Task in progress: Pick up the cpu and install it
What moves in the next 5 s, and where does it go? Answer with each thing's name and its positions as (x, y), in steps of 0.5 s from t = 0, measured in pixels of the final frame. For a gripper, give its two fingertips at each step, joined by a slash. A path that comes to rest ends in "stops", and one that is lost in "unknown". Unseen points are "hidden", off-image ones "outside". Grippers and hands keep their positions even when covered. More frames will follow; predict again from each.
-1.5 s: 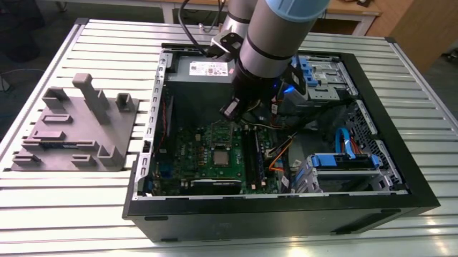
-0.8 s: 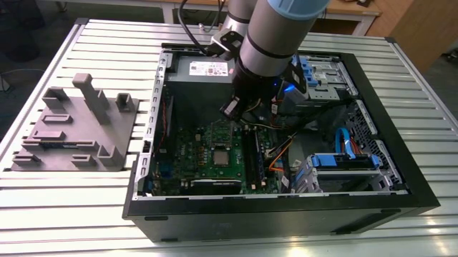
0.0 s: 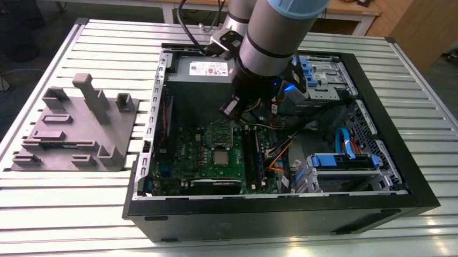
metal CPU socket load plate: (221, 133) (221, 134) (221, 135) (221, 135) (221, 135) (221, 136) (221, 136) (221, 141) (221, 146) (221, 150) (221, 155)
gripper: (236, 120)/(236, 120) (235, 121)/(235, 121) (235, 123)/(235, 123) (235, 125)/(235, 125) (235, 125)/(235, 125) (235, 125)/(235, 125) (235, 126)/(235, 126) (236, 128)/(235, 128) (236, 131)/(236, 131) (236, 133)/(236, 133) (236, 134)/(236, 135)

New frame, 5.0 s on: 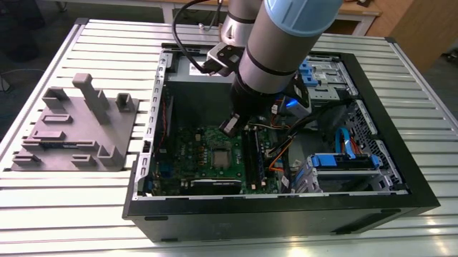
gripper: (236, 134)/(236, 135) (235, 135)/(235, 135) (233, 135)/(233, 136) (233, 136)/(233, 136) (233, 136)/(233, 136) (234, 135)/(234, 136) (239, 135)/(239, 135) (240, 132)/(240, 132) (241, 132)/(241, 132) (243, 131)/(243, 131) (243, 128)/(243, 128)

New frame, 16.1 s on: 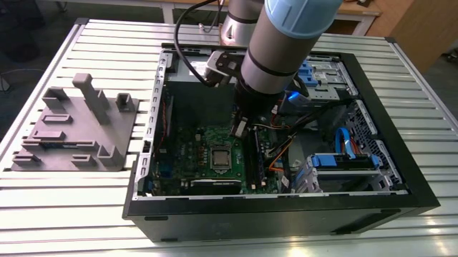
thin metal socket lever: (232, 138) (232, 139) (232, 139) (232, 140) (233, 140) (233, 141) (233, 143) (233, 144) (233, 146) stops
gripper: (239, 135)/(239, 135) (239, 136)/(239, 136) (238, 137)/(238, 137) (238, 140)/(238, 140) (237, 141)/(237, 141) (237, 143)/(237, 144) (237, 146)/(237, 146) (237, 149)/(237, 149) (237, 151)/(237, 152) (238, 154)/(237, 154) (238, 155)/(238, 155)

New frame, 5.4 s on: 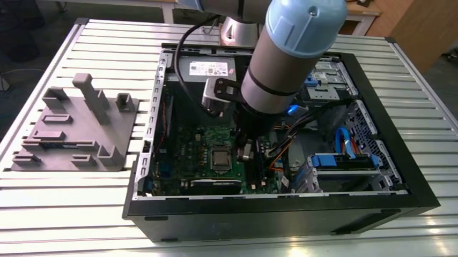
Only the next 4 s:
gripper: (238, 156)/(238, 156) (238, 158)/(238, 158) (238, 160)/(238, 161) (238, 162)/(238, 162) (238, 162)/(238, 162) (238, 162)/(238, 162) stops

